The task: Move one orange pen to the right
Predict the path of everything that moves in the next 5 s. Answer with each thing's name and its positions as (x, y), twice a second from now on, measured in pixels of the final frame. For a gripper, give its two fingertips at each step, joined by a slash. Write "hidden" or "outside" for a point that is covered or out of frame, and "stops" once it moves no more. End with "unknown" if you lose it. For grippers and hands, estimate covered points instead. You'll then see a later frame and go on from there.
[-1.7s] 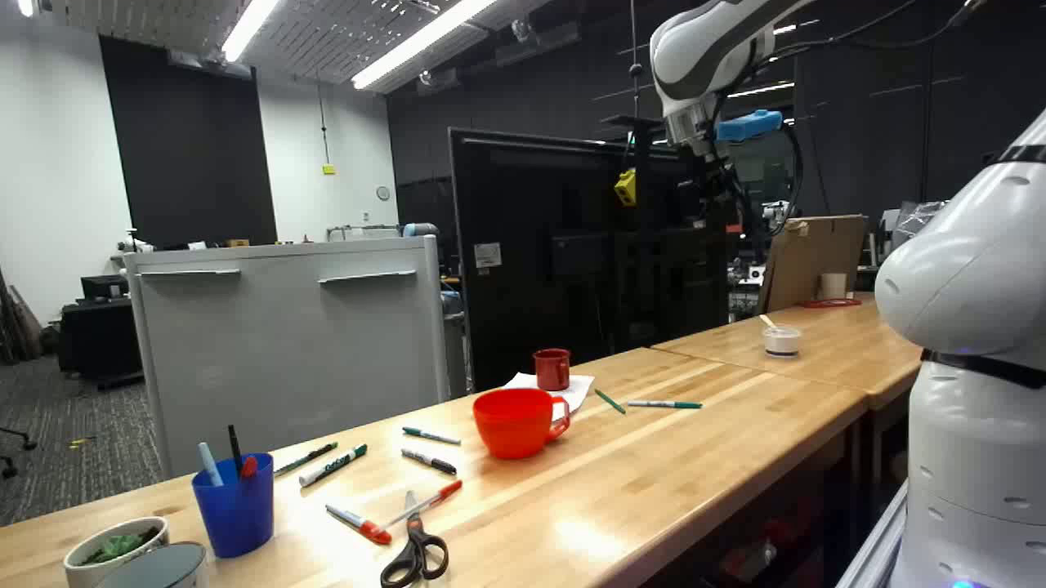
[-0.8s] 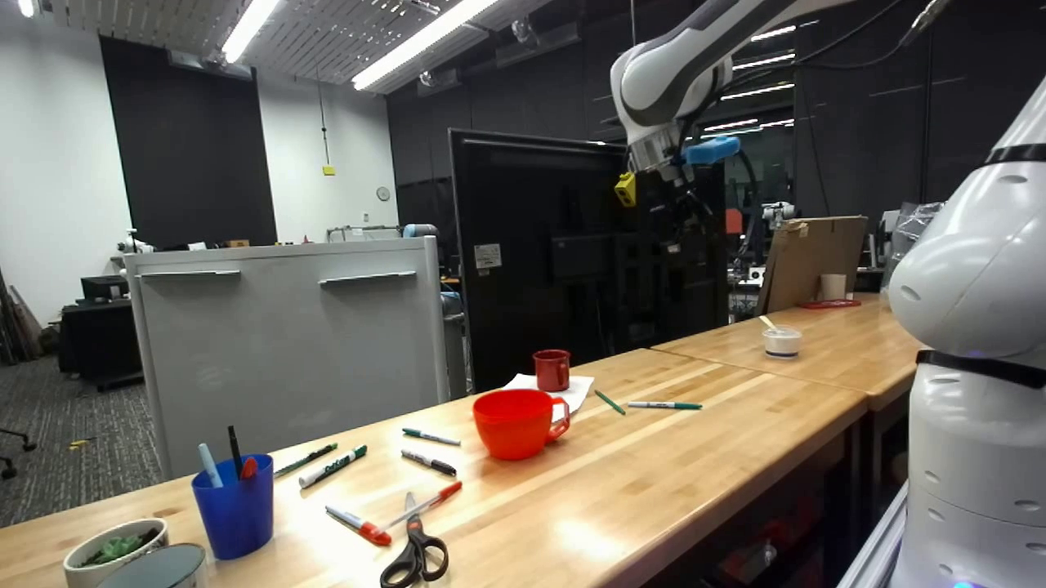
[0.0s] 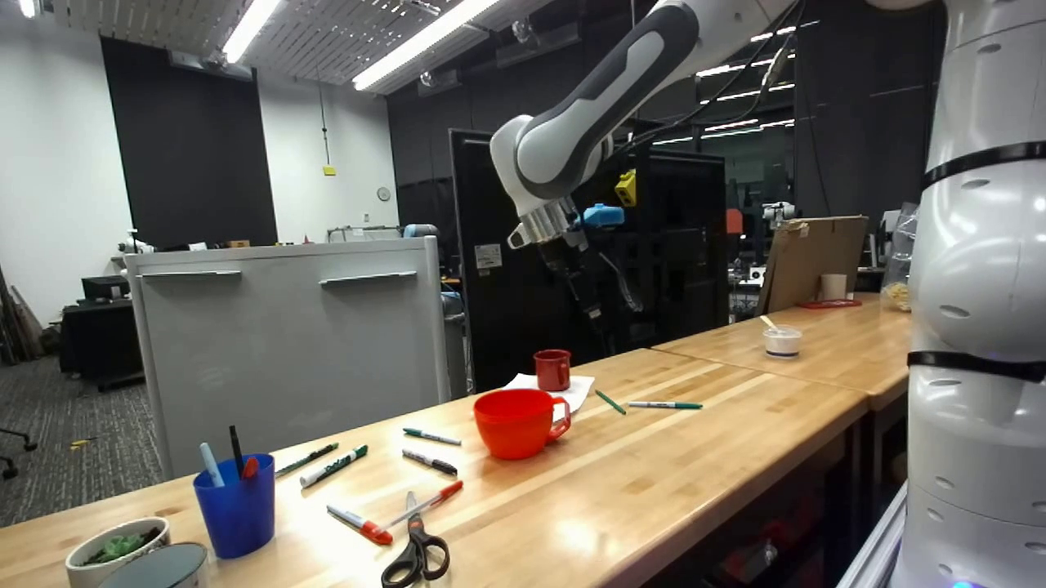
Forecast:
gripper: (596, 314)/(603, 328) (559, 339)/(583, 349) (557, 341)/(593, 346) (545, 345)/(582, 351) (465, 384)/(509, 393) (420, 427)/(469, 433) (395, 450)/(447, 453) (397, 468)/(449, 470) (405, 476)/(453, 481) (419, 486)/(461, 493) (429, 487)/(447, 491)

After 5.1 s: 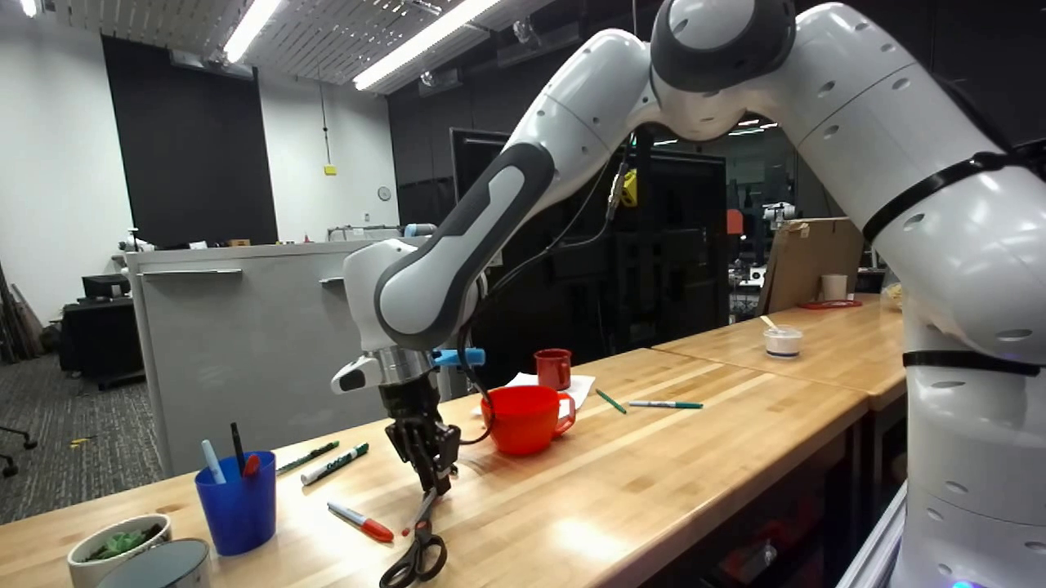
orange-capped pen: (427, 503) (423, 500) (427, 485) (451, 430) (502, 361) (571, 344) (631, 367) (651, 397) (649, 431) (650, 452) (651, 456)
black-handled scissors: (417, 546) (401, 548) (392, 550) stops
gripper: (431, 487)/(445, 491) (438, 489)/(443, 490) (449, 477)/(454, 478) (465, 422)/(469, 423) (521, 351)/(525, 352) (592, 335)/(595, 336) (654, 359)/(656, 360) (674, 395)/(676, 397) (671, 428)/(673, 430) (671, 451)/(675, 455) (660, 437)/(670, 451)

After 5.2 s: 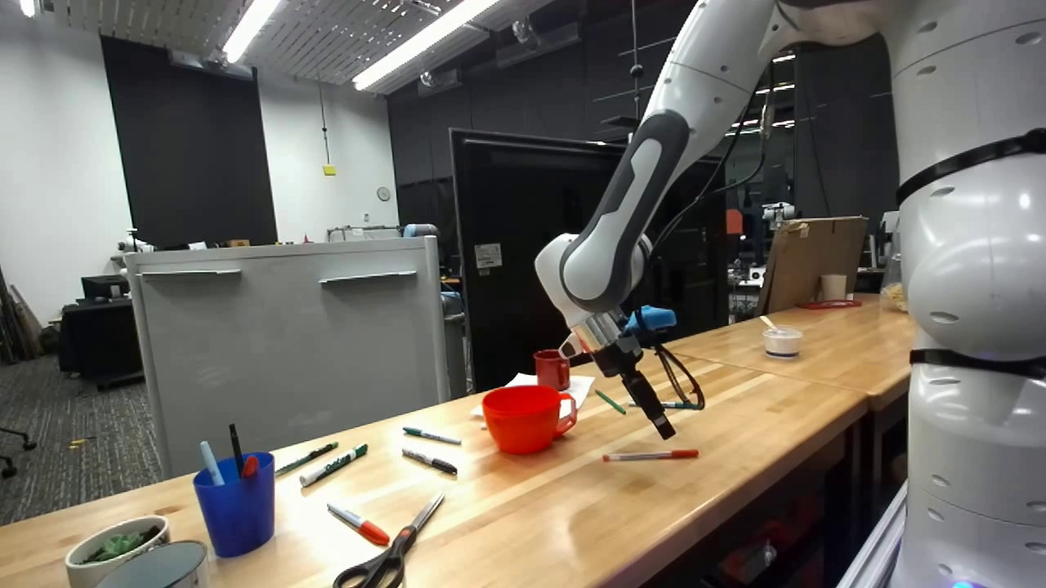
gripper: (658, 420)/(670, 437) (665, 374)/(677, 389) (662, 377)/(674, 392) (648, 419)/(645, 429) (655, 450)/(647, 459) (655, 455)/(646, 464) (649, 460)/(639, 467) (644, 475)/(637, 480) (629, 477)/(628, 477) (613, 467)/(613, 467) (602, 458)/(602, 458)

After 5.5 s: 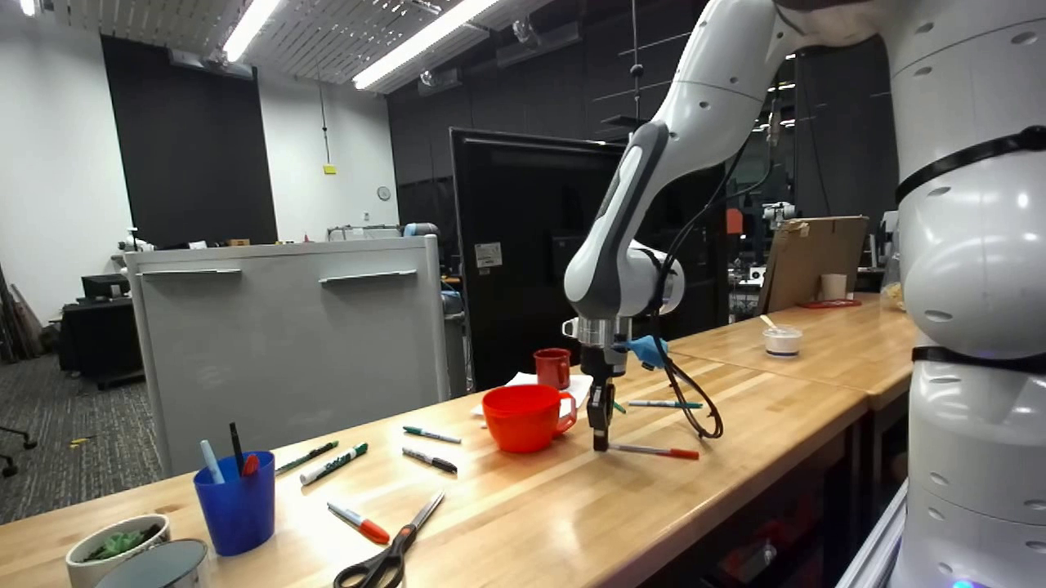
gripper: (600, 451)/(600, 451) (605, 445)/(605, 445) (610, 440)/(610, 440) (615, 438)/(615, 438) (625, 433)/(624, 433) (630, 431)/(630, 431) (637, 422)/(632, 431) (653, 412)/(644, 435) (659, 407)/(650, 434) (657, 391)/(645, 415) (626, 368)/(607, 385)

